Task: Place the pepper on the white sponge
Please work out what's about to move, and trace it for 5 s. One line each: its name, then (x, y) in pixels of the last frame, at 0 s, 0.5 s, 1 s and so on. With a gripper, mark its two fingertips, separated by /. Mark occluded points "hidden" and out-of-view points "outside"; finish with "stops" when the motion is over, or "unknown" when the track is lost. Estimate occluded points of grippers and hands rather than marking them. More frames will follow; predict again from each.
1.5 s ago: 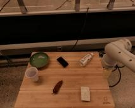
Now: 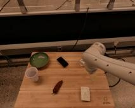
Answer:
robot's right gripper: (92, 81)/(84, 67) (88, 81)/(78, 68) (84, 81)/(72, 70) (79, 81)/(66, 72) (75, 81)/(61, 75) (72, 83)/(57, 78) (70, 85)/(55, 81) (69, 87)/(53, 85) (66, 89)/(51, 87) (65, 89)/(50, 88) (65, 90)/(49, 88)

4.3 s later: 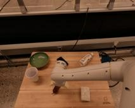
robot's right gripper: (66, 89)/(51, 87) (65, 89)/(50, 88) (64, 90)/(49, 89) (63, 90)/(48, 89) (62, 91)/(47, 90) (62, 91)/(47, 90) (61, 91)/(47, 90) (61, 92)/(46, 90) stops

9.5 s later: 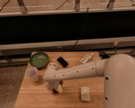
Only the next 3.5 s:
dark red pepper: (58, 87) (58, 87) (58, 87) (58, 87) (57, 87) (59, 85) (61, 83) (62, 82)
robot's right gripper: (60, 94)/(46, 89) (60, 94)/(46, 88) (60, 94)/(46, 88) (60, 94)/(46, 88) (58, 94)/(48, 89) (56, 93)/(50, 90) (56, 90)/(55, 90) (59, 88)/(58, 87)

